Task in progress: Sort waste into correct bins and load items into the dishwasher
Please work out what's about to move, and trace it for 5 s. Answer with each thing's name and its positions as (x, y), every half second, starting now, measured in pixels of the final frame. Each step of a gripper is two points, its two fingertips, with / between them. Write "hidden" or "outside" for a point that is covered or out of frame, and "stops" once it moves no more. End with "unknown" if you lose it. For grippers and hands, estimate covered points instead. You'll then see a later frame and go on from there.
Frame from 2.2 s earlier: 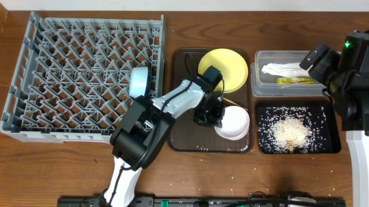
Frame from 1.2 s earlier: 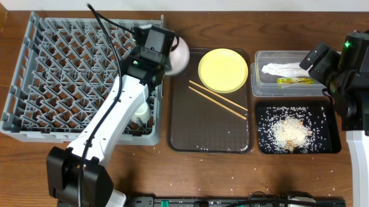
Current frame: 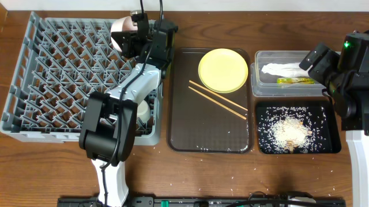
pale pink bowl: (125, 33) (131, 38) (137, 44) (143, 50) stops
yellow plate: (223, 70) (223, 70) (223, 70) (223, 70) (223, 70) (223, 70) (223, 70) (225, 70) (226, 63) (228, 52) (196, 40)
robot's left gripper: (112, 36)/(113, 36) (117, 39)/(118, 39) (129, 43)/(134, 44) (133, 47)/(142, 50) (137, 44)/(150, 48) (180, 57)/(195, 54) (196, 73)/(209, 69) (201, 71)/(209, 68) (201, 69)/(202, 68) (205, 60)/(206, 59) (206, 47)/(207, 46)

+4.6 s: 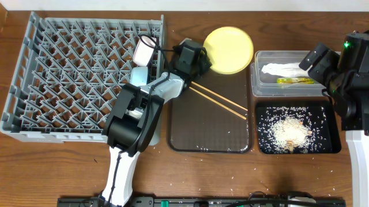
yellow plate: (228, 50) (190, 38) (153, 26) (117, 21) (99, 42) (106, 52) (104, 52) (101, 52) (98, 52) (94, 51) (92, 51)
robot's left gripper: (208, 58)/(208, 57) (205, 42)/(205, 42) (150, 12)/(150, 12) (92, 42)/(93, 41) (71, 52)/(72, 51) (73, 57)/(74, 57) (102, 51)/(106, 50) (130, 52)/(131, 52) (131, 56)/(132, 56) (125, 56)/(126, 56) (125, 55)/(126, 55)

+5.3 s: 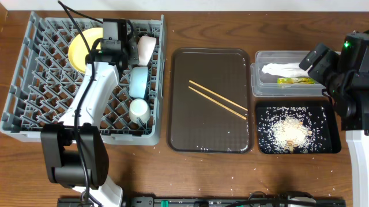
yellow plate: (92, 51) (92, 50) (103, 43) (114, 51) (116, 37) stops
wooden chopstick: (217, 103) (217, 103) (217, 103) (217, 103) (217, 103) (217, 103) (217, 103) (217, 103) (217, 104) (217, 104) (209, 110)
wooden chopstick: (219, 95) (219, 95) (219, 95) (219, 95) (219, 95) (219, 95) (219, 95) (218, 96) (218, 96) (217, 97) (207, 101)
robot's left gripper: (123, 51)/(124, 51) (119, 54)/(121, 54) (121, 62)/(122, 62) (119, 54)/(120, 54) (145, 51)/(147, 51) (197, 75)/(209, 73) (202, 81)/(212, 78) (205, 85)/(215, 82) (205, 90)/(215, 87) (209, 89)/(211, 88) (202, 91)/(203, 90)

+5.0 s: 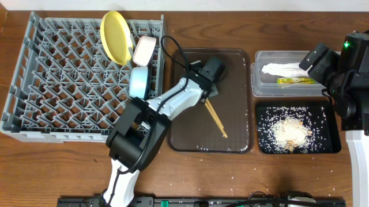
wooden chopstick: (209, 110) (206, 112) (207, 112) (207, 112) (207, 112) (207, 112) (207, 112) (207, 112) (208, 112) (206, 114) (202, 113)
wooden chopstick: (207, 101) (203, 103) (204, 102) (205, 102) (206, 101) (206, 101) (206, 102) (205, 103) (214, 98) (225, 91) (232, 89)
robot's left gripper: (202, 91)/(203, 90) (198, 98)/(202, 97) (197, 97)/(206, 96) (198, 96)/(207, 95) (193, 95)/(199, 94) (191, 96)/(198, 94) (197, 100)/(203, 97) (198, 100)/(204, 98) (203, 96)/(204, 96) (204, 101)/(205, 101) (184, 81)/(185, 81)

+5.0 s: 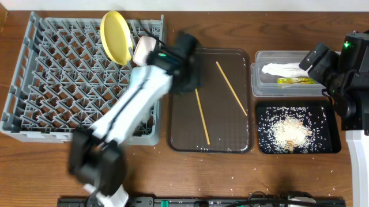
wooden chopstick: (201, 113) (210, 112) (209, 112) (209, 112) (208, 112) (197, 106) (141, 82) (116, 94) (118, 98) (122, 100) (126, 102)
robot's left gripper: (188, 84)/(189, 83) (151, 70)/(155, 70) (196, 94)/(205, 94) (206, 111)/(215, 111) (210, 111)/(211, 111) (197, 103)/(198, 103) (140, 73)/(141, 73) (110, 84)/(115, 85) (120, 77)/(128, 77) (211, 71)/(220, 72) (226, 76)/(235, 76)

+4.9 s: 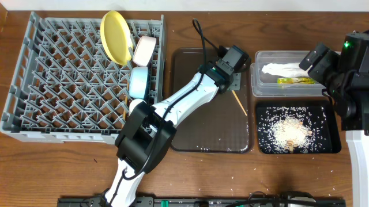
wooden chopstick: (232, 89) (232, 89) (232, 89) (232, 89) (226, 90) (217, 99) (208, 103) (198, 107) (192, 112) (191, 116) (193, 120)
robot's left gripper: (226, 77)/(234, 77) (226, 83)/(234, 84) (226, 85)/(234, 86) (226, 83)/(233, 84) (228, 84)/(229, 84) (213, 100)/(214, 100) (203, 110)/(204, 111) (192, 99)/(193, 99) (193, 111)/(194, 111) (192, 117)/(193, 118) (194, 122)/(195, 122)

